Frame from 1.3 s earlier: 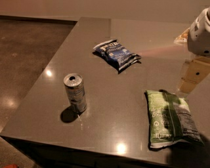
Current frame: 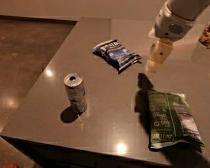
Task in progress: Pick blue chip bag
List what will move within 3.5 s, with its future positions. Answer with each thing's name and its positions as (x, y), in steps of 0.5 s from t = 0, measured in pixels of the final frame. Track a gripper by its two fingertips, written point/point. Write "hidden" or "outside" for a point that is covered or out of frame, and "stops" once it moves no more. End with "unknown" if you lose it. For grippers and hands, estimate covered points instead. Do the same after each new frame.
blue chip bag: (117, 55) (117, 55) (117, 55) (117, 55) (117, 55) (117, 55) (117, 53) (117, 47)
robot gripper: (150, 75)/(150, 35) (133, 68)/(140, 34) (118, 65)/(129, 37) (113, 66)/(125, 40) (107, 68)/(121, 44) (108, 68)/(120, 47) (112, 65)/(118, 52) (114, 58)/(119, 49)

